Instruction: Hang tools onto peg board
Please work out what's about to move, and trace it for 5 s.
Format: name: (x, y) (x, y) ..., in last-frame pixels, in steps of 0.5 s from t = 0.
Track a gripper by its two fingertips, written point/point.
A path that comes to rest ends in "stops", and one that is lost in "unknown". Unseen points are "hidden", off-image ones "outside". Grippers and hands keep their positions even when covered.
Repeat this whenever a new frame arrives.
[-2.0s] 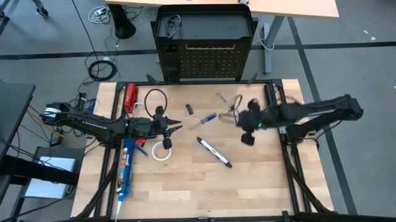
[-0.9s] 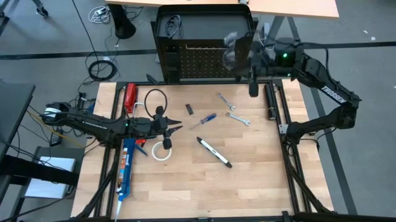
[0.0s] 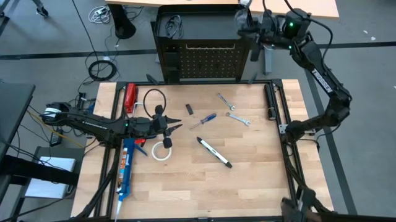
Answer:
clear safety glasses: (243, 18) (246, 10) (245, 10) (245, 11) (245, 12) (242, 17) (239, 22) stops
robot's right gripper: (237, 32)/(238, 30) (243, 24)/(244, 22) (242, 22)/(243, 21) (242, 30)/(243, 28) (243, 33)/(244, 31) (243, 33)/(244, 30) (243, 31)/(244, 27) (243, 19)/(245, 15) (238, 21)/(240, 18) (244, 19)/(247, 16) (252, 41)/(253, 37)

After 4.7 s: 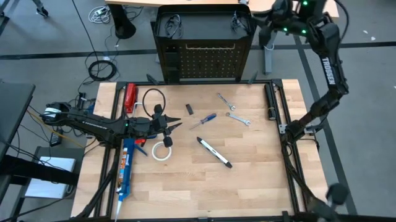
robot's right gripper: (250, 19)/(253, 15) (252, 61)/(253, 57) (239, 98)/(239, 94) (233, 119)/(234, 116) (238, 120)/(240, 117) (242, 126)/(246, 121) (243, 125)/(248, 119) (241, 125)/(244, 121) (238, 124)/(238, 124) (233, 120)/(233, 120) (230, 121)/(232, 118)

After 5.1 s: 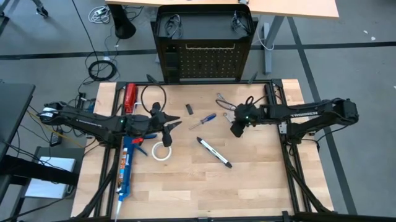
silver combination wrench: (233, 122) hidden hidden hidden (232, 129) (231, 130) (231, 130) (232, 125) (228, 119) (224, 124) (220, 133)
robot's left gripper: (180, 118)/(182, 122) (179, 118)/(180, 122) (179, 120)/(181, 124) (179, 120)/(181, 124) (179, 120)/(181, 124) (179, 121)/(181, 125) (179, 121)/(181, 125) (182, 124)/(183, 128) (197, 125)/(199, 129) (200, 119)/(202, 123) (202, 121)/(202, 124)
robot's right gripper: (232, 124)/(234, 120) (234, 130)/(237, 126) (234, 131)/(235, 130) (233, 128)/(233, 128) (224, 125)/(227, 122) (222, 127)/(225, 122) (223, 126)/(224, 125) (223, 121)/(223, 120) (220, 109)/(220, 108) (216, 122)/(216, 120) (212, 128)/(212, 127)

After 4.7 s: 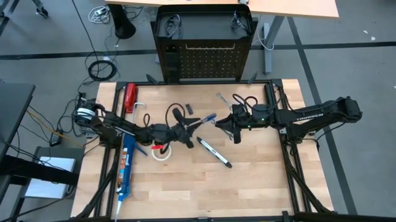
silver combination wrench: (223, 130) (218, 134) (217, 136) (217, 137) (217, 138) (218, 138) (219, 138) (218, 132) (219, 129) stops
robot's left gripper: (200, 119)/(202, 122) (202, 122)/(203, 125) (203, 126)/(204, 130) (205, 127)/(204, 131) (208, 128)/(207, 132) (210, 133)/(209, 134) (209, 133)/(209, 133) (209, 125)/(209, 126) (209, 122)/(209, 123) stops
robot's right gripper: (215, 124)/(215, 123) (210, 129)/(210, 128) (209, 131)/(209, 130) (209, 132)/(209, 131) (209, 134)/(210, 133) (211, 136)/(211, 135) (212, 133)/(212, 129) (224, 132)/(225, 127) (225, 134)/(227, 128) (224, 132)/(225, 129) (224, 131)/(224, 130)

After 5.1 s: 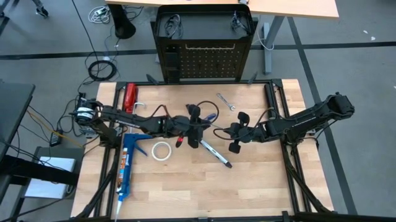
silver combination wrench: (220, 128) (222, 125) (223, 111) (225, 105) (231, 90) (238, 80) stops
robot's left gripper: (210, 122)/(210, 125) (210, 120)/(211, 129) (201, 125)/(203, 130) (192, 118)/(195, 123) (184, 112)/(186, 117) (181, 114)/(183, 119) stops
robot's right gripper: (224, 131)/(224, 130) (225, 125)/(226, 124) (227, 118)/(227, 118) (225, 115)/(226, 115) (230, 98)/(230, 97) (237, 88)/(237, 88) (235, 88)/(235, 88) stops

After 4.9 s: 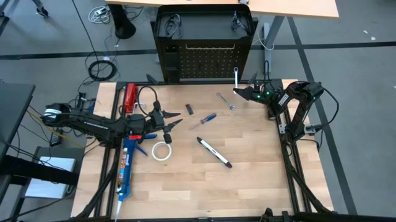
robot's right gripper: (234, 89)/(234, 89) (235, 90)/(235, 91) (234, 90)/(235, 91) (234, 91)/(235, 92) (235, 90)/(236, 92) (235, 89)/(237, 91) (236, 89)/(238, 91) (231, 93)/(234, 94) (228, 92)/(232, 91) (227, 108)/(231, 104) (230, 110)/(234, 104)

